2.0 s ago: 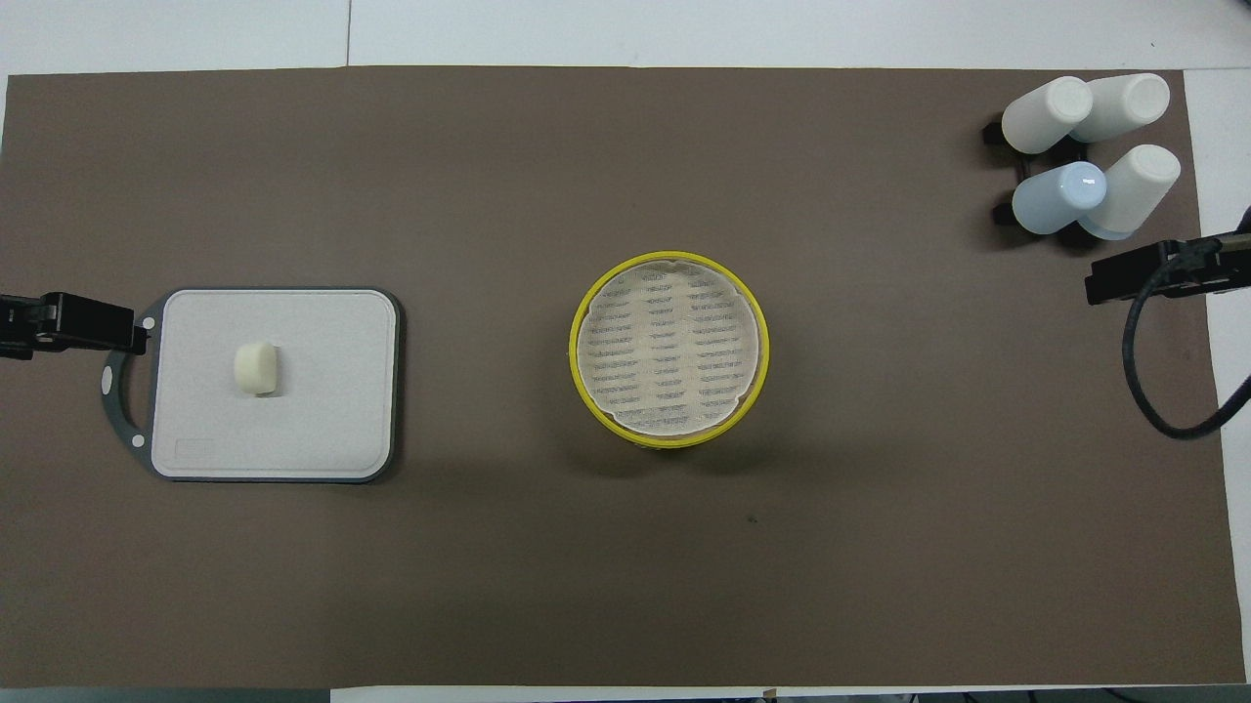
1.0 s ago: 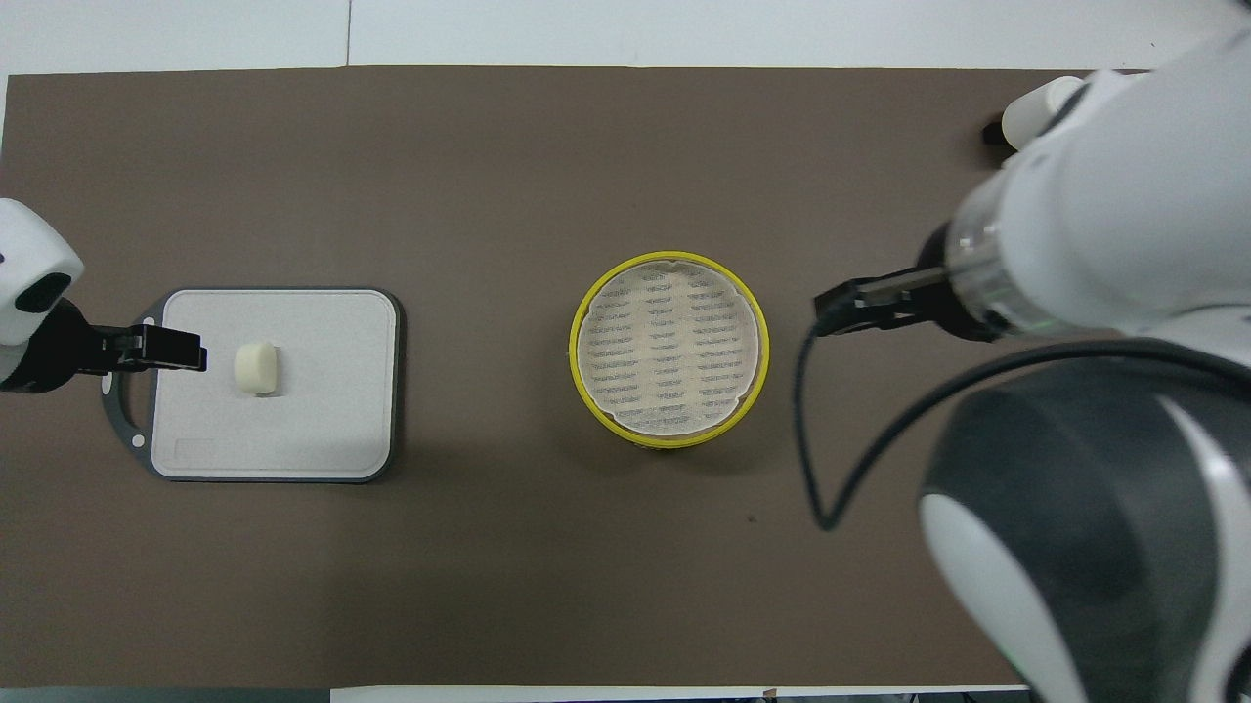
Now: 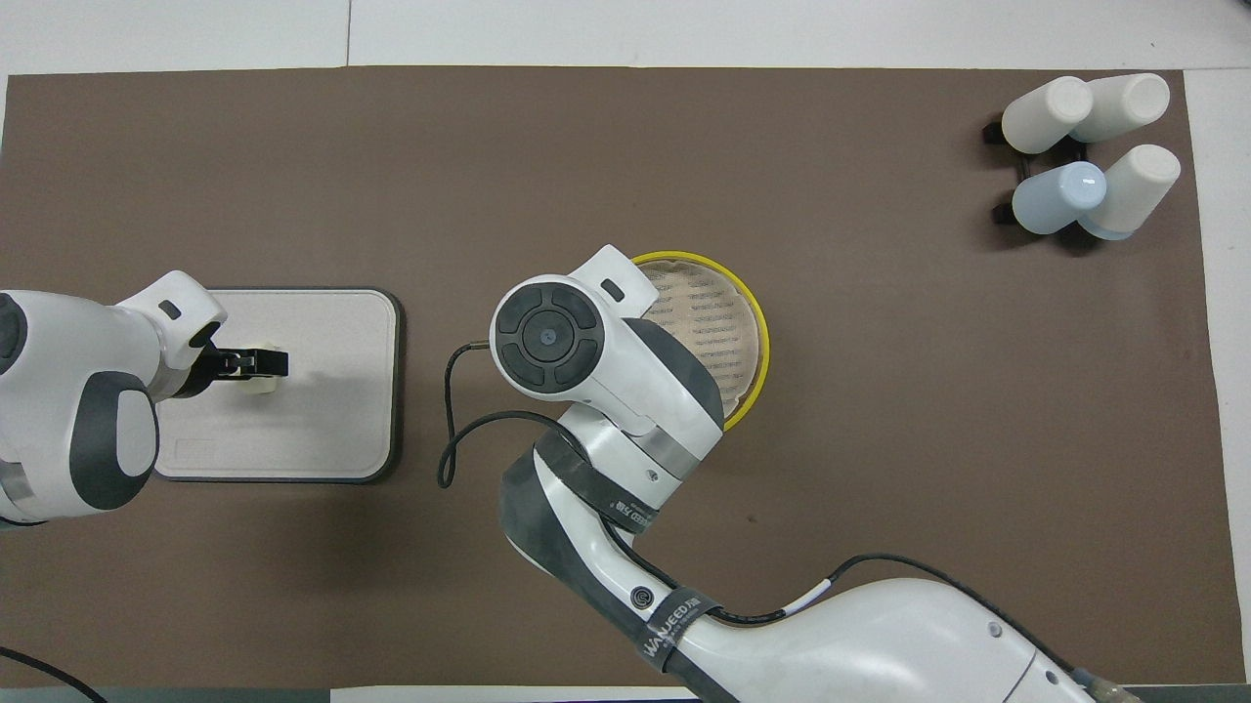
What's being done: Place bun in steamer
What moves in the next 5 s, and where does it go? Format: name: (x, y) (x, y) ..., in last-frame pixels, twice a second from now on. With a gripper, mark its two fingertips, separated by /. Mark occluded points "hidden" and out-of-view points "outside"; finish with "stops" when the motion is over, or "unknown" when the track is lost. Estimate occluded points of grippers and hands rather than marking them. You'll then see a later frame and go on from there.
small white bun: (256, 367) (256, 367) (254, 366) (205, 348) (191, 327) (442, 316) hidden hidden (651, 351) hidden hidden
yellow-rimmed woven steamer lid: (669, 348) (669, 348) (670, 346) (720, 312) (809, 264) (993, 243) (1061, 245) (1045, 247) (1034, 244) (801, 274) (699, 303)
robot's left gripper: (279, 364)/(209, 368) (279, 364)/(212, 369) (265, 364)/(243, 365) (248, 352)/(226, 353) (199, 312)/(171, 317) (552, 305)/(529, 316) (657, 337)/(636, 345) (677, 335)/(622, 355) (538, 286)/(459, 316) (239, 292)/(137, 309) (172, 318)/(68, 328)
robot's right gripper: (614, 342)/(538, 343) (600, 350)/(563, 350) (589, 349)/(571, 349) (578, 347)/(572, 347) (693, 268)/(686, 268) (915, 231)/(907, 232) (958, 256)/(950, 257) (953, 267)/(945, 268) (949, 264)/(941, 265) (678, 276)/(670, 276) (594, 292)/(587, 291)

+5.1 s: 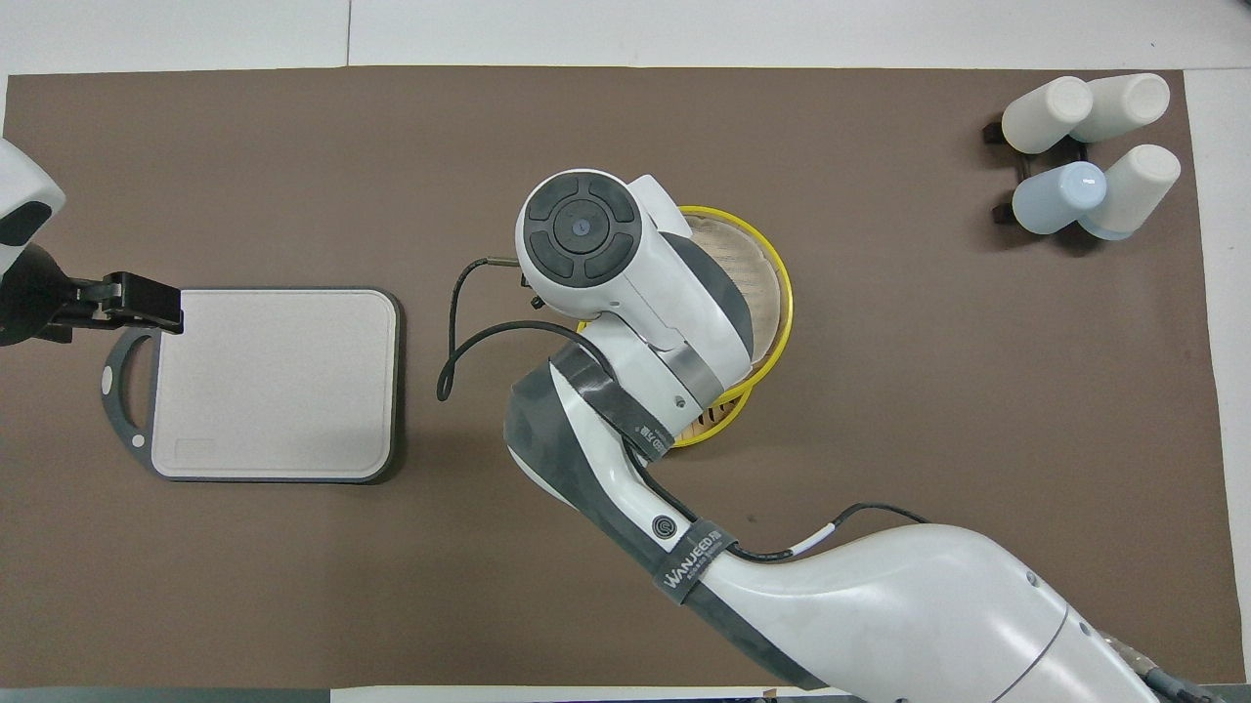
yellow-rimmed woven steamer lid: (690, 307) (665, 320) (670, 329) (664, 337) (664, 344) stops
robot's left gripper: (172, 320)/(67, 329) (167, 318)/(69, 335) (182, 317)/(87, 333) (154, 311)/(52, 322) stops
robot's right gripper: (594, 292)/(588, 291) (573, 304)/(567, 303) (580, 314)/(574, 313) (575, 319)/(569, 317) (570, 331)/(563, 330) (579, 329)/(573, 328) (588, 332)/(565, 328) (613, 305)/(557, 292) (874, 236)/(777, 221) (1096, 293)/(979, 287) (1179, 286)/(1064, 289)

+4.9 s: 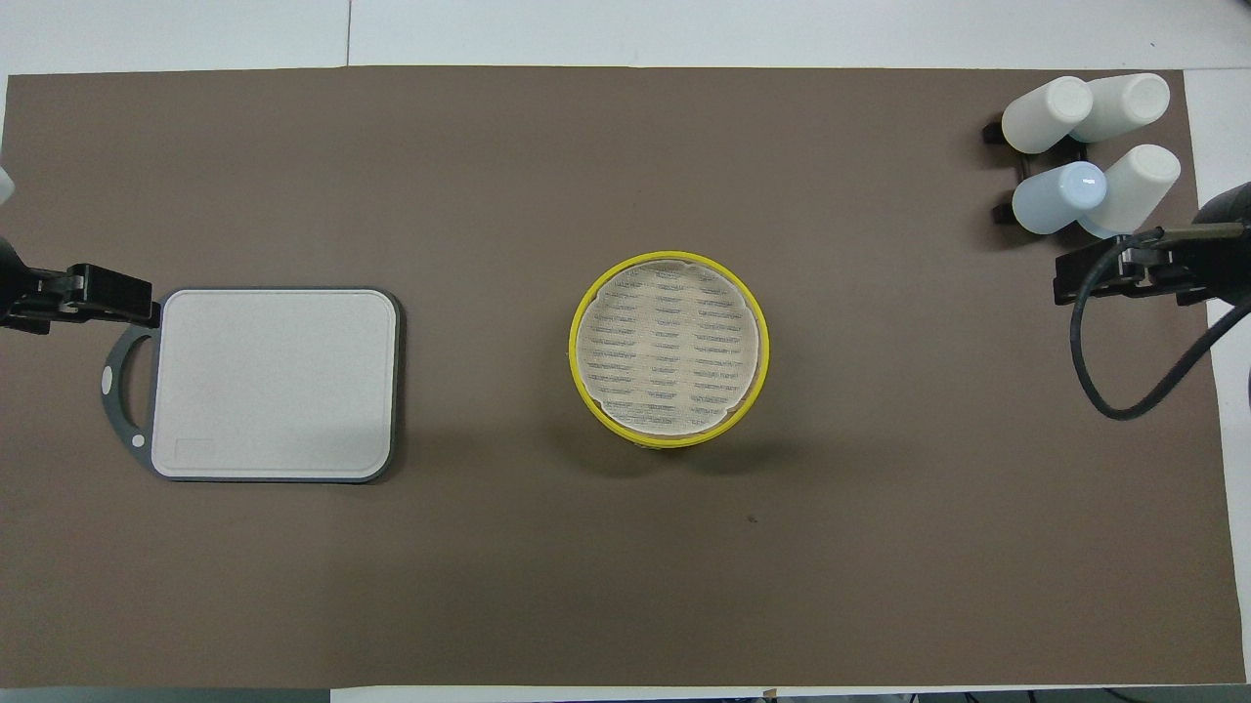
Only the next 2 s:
robot's right gripper: (1179, 290)/(1063, 291) (1193, 277)/(1078, 282) (1198, 271)/(1083, 276) (1211, 272)/(1096, 274) (1219, 272)/(1104, 273)

